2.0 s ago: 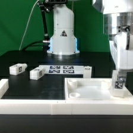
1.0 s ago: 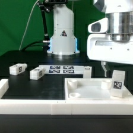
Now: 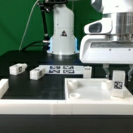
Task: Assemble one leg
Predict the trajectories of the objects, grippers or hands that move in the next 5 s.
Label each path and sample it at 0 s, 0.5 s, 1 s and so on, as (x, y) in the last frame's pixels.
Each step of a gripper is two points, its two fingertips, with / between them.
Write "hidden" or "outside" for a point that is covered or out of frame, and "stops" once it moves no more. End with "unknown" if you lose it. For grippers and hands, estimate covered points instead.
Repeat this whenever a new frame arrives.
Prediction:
gripper: (113, 80)/(124, 80) (113, 80)/(124, 81) (114, 79)/(122, 82) (119, 79)/(121, 82) (120, 78)/(122, 83) (115, 77)/(129, 83) (110, 77)/outside (107, 79)/(132, 80) (113, 79)/(124, 79) (112, 79)/(122, 81) (114, 78)/(119, 81)

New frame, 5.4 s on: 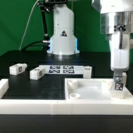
white table leg with marker tags: (119, 86) (118, 86) (118, 86) (119, 86) (119, 86) (119, 86) (118, 86) (117, 86) (116, 86) stops
gripper: (118, 78)/(119, 81) (120, 78)/(119, 81) (115, 76)/(124, 83) (112, 77)/(131, 81) (108, 76)/outside (112, 77)/(128, 78) (113, 77)/(125, 78) (114, 77)/(122, 79) (118, 76)/(120, 79) (117, 76)/(117, 79) (111, 75)/(120, 81)

